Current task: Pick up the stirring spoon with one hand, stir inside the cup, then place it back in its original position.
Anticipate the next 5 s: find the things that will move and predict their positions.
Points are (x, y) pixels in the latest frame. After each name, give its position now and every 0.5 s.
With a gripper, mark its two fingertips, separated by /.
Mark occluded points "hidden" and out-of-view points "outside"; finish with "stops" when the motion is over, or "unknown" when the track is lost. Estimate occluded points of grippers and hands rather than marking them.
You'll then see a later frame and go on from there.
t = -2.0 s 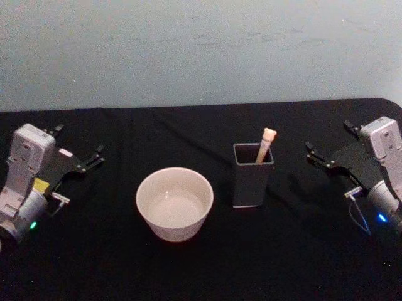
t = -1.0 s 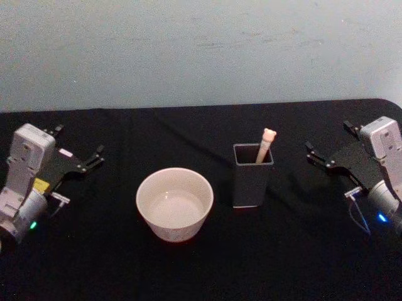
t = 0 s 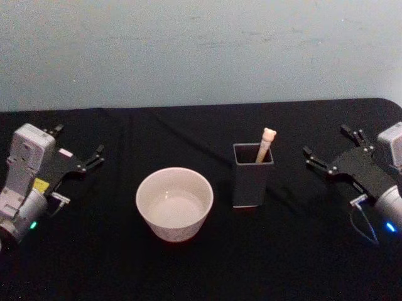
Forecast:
metal spoon with cream bear handle: (258, 164) (258, 164) (258, 164) (258, 164) (258, 164) (258, 164) (258, 164) (259, 163) (260, 157) (262, 146) (263, 135)
robot's right gripper: (307, 151)/(343, 130) (286, 166)/(319, 142) (274, 150)/(304, 131) (260, 144)/(287, 128) (253, 140)/(279, 126) (253, 139)/(279, 126) (256, 137)/(275, 127) (264, 134)/(270, 131) (264, 134)/(270, 131) (262, 130)/(268, 127) (273, 103)/(279, 100)

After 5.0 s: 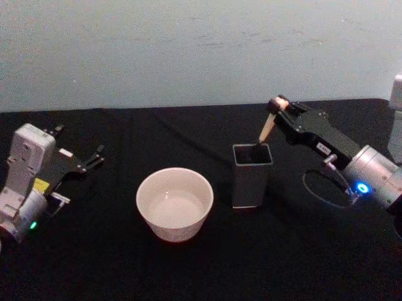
metal spoon with cream bear handle: (263, 135) (241, 134) (219, 133) (201, 144) (184, 162) (168, 181) (176, 182) (191, 178) (178, 193) (166, 193) (171, 191)
robot's right gripper: (273, 103)/(279, 100) (272, 70)/(279, 67) (236, 79)/(241, 75) (198, 121)/(204, 116) (175, 149)/(179, 142) (158, 158)/(162, 151) (166, 139)/(171, 133) (189, 142)/(194, 136) (172, 167)/(177, 160) (151, 165)/(156, 158) (167, 138)/(173, 132)

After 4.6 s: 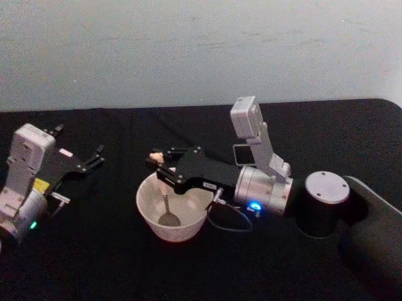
metal spoon with cream bear handle: (164, 192) (173, 191) (182, 190) (171, 193) (170, 179) (184, 173) (179, 179) (169, 189) (170, 180) (184, 176) (189, 169)
robot's right gripper: (151, 160)/(156, 154) (170, 138)/(176, 132) (176, 158)/(181, 151) (160, 165)/(165, 158) (157, 150)/(162, 143) (174, 140)/(180, 134) (173, 157)/(178, 150) (155, 163)/(160, 156) (158, 146)/(163, 140) (173, 142)/(178, 136) (181, 134)/(186, 129)

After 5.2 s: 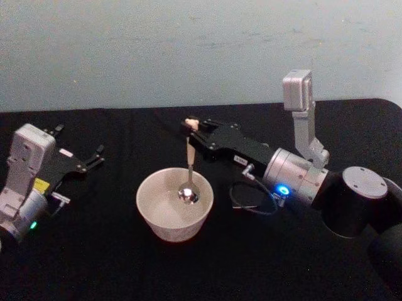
metal spoon with cream bear handle: (190, 162) (205, 134) (236, 114) (256, 111) (263, 122) (259, 139) (256, 152) (256, 156) (256, 157) (257, 158) (258, 162)
robot's right gripper: (185, 126)/(191, 122) (208, 93)/(214, 90) (247, 69)/(254, 67) (272, 71)/(279, 69) (273, 82)/(280, 80) (266, 101)/(272, 98) (259, 119)/(265, 117) (258, 122)/(265, 120) (259, 122)/(265, 120) (258, 122)/(265, 120) (251, 123)/(271, 117)

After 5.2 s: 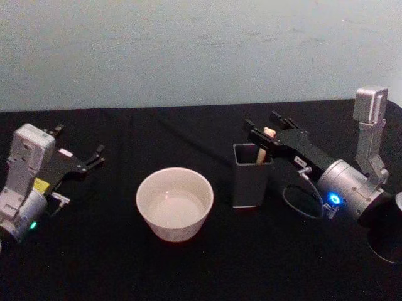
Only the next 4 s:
robot's right gripper: (248, 124)/(273, 117) (246, 125)/(276, 115) (282, 82)/(322, 72) (302, 124)/(341, 117) (302, 132)/(340, 127) stops

